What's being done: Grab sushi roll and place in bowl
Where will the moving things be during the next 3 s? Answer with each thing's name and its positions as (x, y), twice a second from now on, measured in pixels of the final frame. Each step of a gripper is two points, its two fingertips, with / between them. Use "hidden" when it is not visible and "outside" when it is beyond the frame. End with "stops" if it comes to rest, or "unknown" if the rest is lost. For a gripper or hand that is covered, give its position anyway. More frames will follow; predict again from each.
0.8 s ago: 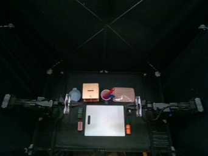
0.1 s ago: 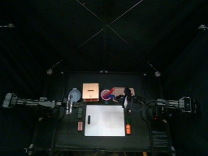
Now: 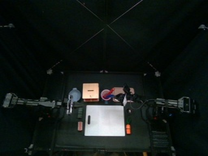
blue-handled spoon with red tip: (109, 97) (109, 97) (109, 96) (110, 95) (110, 95) (108, 103) (107, 111)
robot's right gripper: (115, 98)/(115, 98) (112, 98)/(115, 93) (110, 98)/(113, 93) (111, 96)/(112, 95) (110, 95)/(111, 93) (114, 98)/(114, 96) (111, 109)/(111, 108)

